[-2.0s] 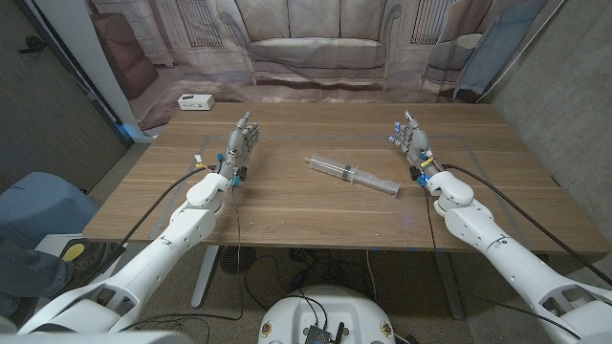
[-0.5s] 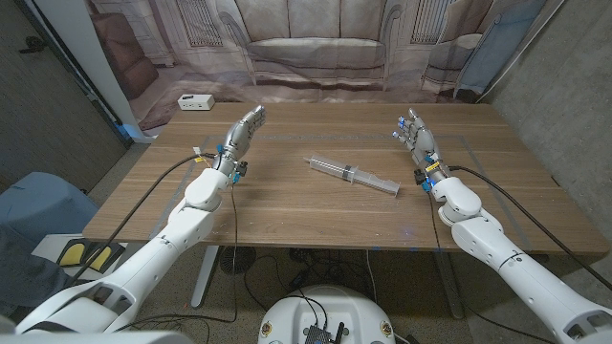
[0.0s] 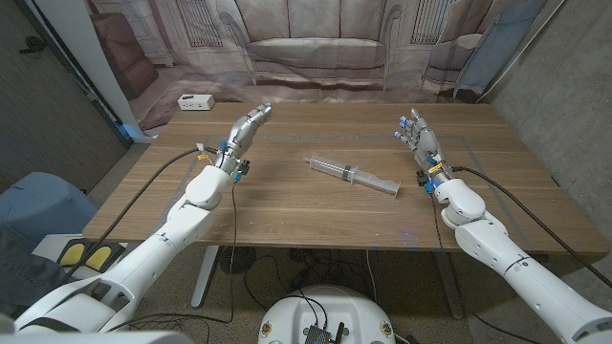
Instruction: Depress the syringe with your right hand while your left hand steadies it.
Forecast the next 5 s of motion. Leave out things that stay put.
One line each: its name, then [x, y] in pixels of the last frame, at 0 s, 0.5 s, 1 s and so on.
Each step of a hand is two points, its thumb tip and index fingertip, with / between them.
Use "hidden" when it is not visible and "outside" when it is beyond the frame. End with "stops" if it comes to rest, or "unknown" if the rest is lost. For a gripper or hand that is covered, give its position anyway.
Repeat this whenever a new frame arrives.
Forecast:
left robot hand: [270, 108]/[269, 104] [282, 114]/[279, 103] [293, 120]/[287, 104] [303, 128]/[295, 107] [312, 135]/[305, 111] [312, 137]/[311, 111] [313, 140]/[317, 113] [315, 143]/[321, 117] [318, 147]/[326, 121] [321, 152]/[331, 127] [321, 157]/[336, 133]

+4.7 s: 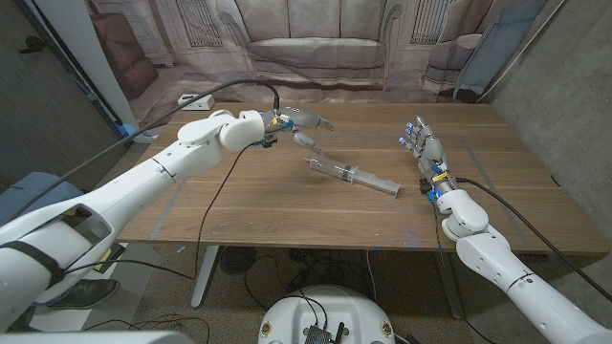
left robot hand: [322, 155]/[334, 130] [320, 158]/[337, 134] [321, 160]/[340, 138] [323, 163]/[342, 142] [325, 168]/[344, 148] [328, 172]/[346, 152] [329, 175]/[348, 154] [329, 176]/[347, 156] [331, 179]/[348, 162] stops

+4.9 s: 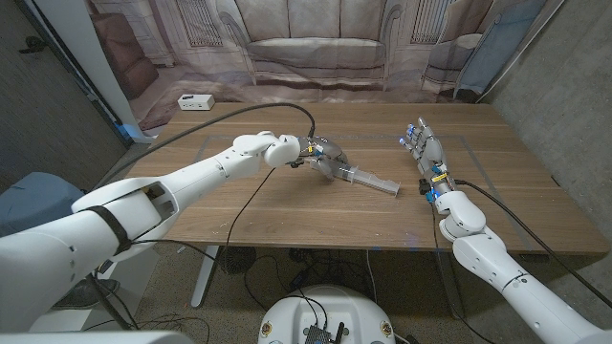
large clear plastic syringe: [354, 175] [354, 174] [354, 174] [352, 173] [350, 170] [349, 166] [350, 158] [351, 150] [352, 142] [352, 133] [353, 126]
left robot hand: [332, 179]/[348, 165] [333, 178]/[349, 166] [333, 177]/[349, 167] [331, 175]/[347, 166] [330, 173]/[344, 163] [330, 170]/[343, 158] [328, 163]/[341, 149] [327, 157]/[339, 141] [327, 154]/[337, 134] [327, 149]/[336, 128] [327, 145]/[334, 123]
right robot hand: [421, 118]/[410, 126] [422, 118]/[411, 126] [423, 118]/[413, 125] [426, 117]/[415, 124] [429, 115]/[417, 122] [429, 114]/[418, 121] [430, 113]/[419, 120] [431, 109]/[421, 116] [434, 100]/[425, 106] [436, 91]/[427, 94] [430, 87]/[427, 83]

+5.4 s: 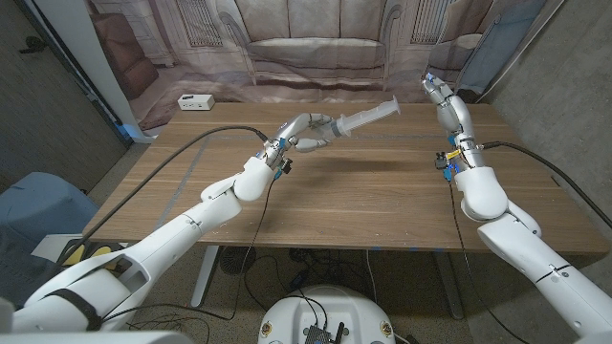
large clear plastic syringe: [354, 122] [354, 116] [355, 110] stops
left robot hand: [328, 142]/[335, 120] [329, 139]/[334, 115] [330, 134]/[333, 111] [331, 132]/[333, 108] [329, 131]/[332, 107] [329, 131]/[333, 106] [331, 130]/[334, 105] stops
right robot hand: [425, 81]/[428, 75] [417, 83]/[423, 74] [410, 86]/[418, 73] [404, 89]/[413, 74] [400, 91]/[409, 74] [397, 92]/[403, 76] [395, 93]/[401, 76] [394, 93]/[400, 76] [393, 94]/[399, 76] stops

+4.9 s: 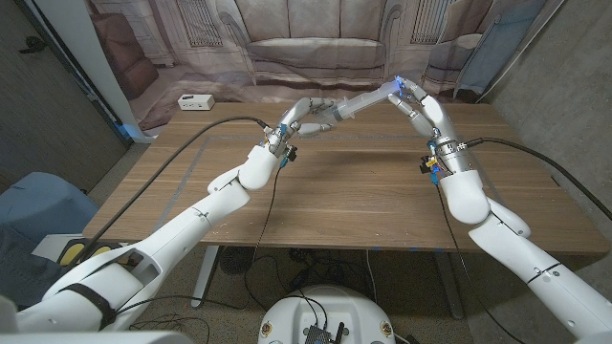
left robot hand: [333, 127]/[335, 102] [334, 127]/[335, 102] [334, 126]/[336, 101] [335, 125]/[337, 100] [336, 124]/[338, 99] [337, 122]/[338, 98] [339, 121]/[341, 97] [341, 120]/[342, 96] stops
right robot hand: [389, 96]/[397, 78] [387, 97]/[394, 80] [386, 98]/[392, 81] [386, 98]/[392, 82] [385, 99]/[390, 84] [383, 100]/[388, 85] [382, 101]/[387, 86] [381, 102]/[386, 87] [379, 103]/[384, 89] [377, 104]/[382, 90] [375, 106]/[380, 92]

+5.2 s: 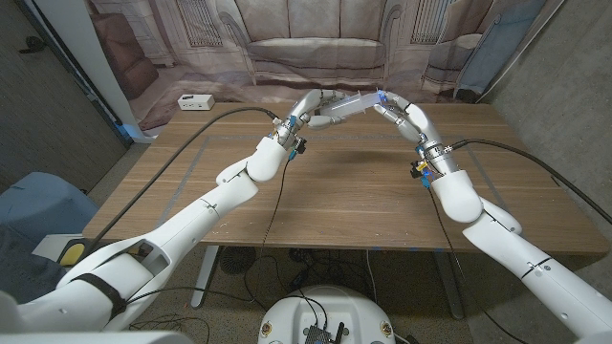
large clear plastic syringe: [345, 106] [344, 107] [343, 108] [342, 109] [342, 109] [342, 109] [342, 110] [342, 111] [341, 112] [339, 113] [336, 115]
right robot hand: [375, 106]/[379, 93] [373, 108]/[377, 95] [371, 110]/[374, 98] [369, 111]/[373, 99] [369, 111]/[373, 99] [369, 111]/[373, 99] [372, 110]/[375, 98] [375, 109]/[379, 97] [379, 108]/[382, 96] [383, 108]/[386, 96] [388, 107]/[391, 97]

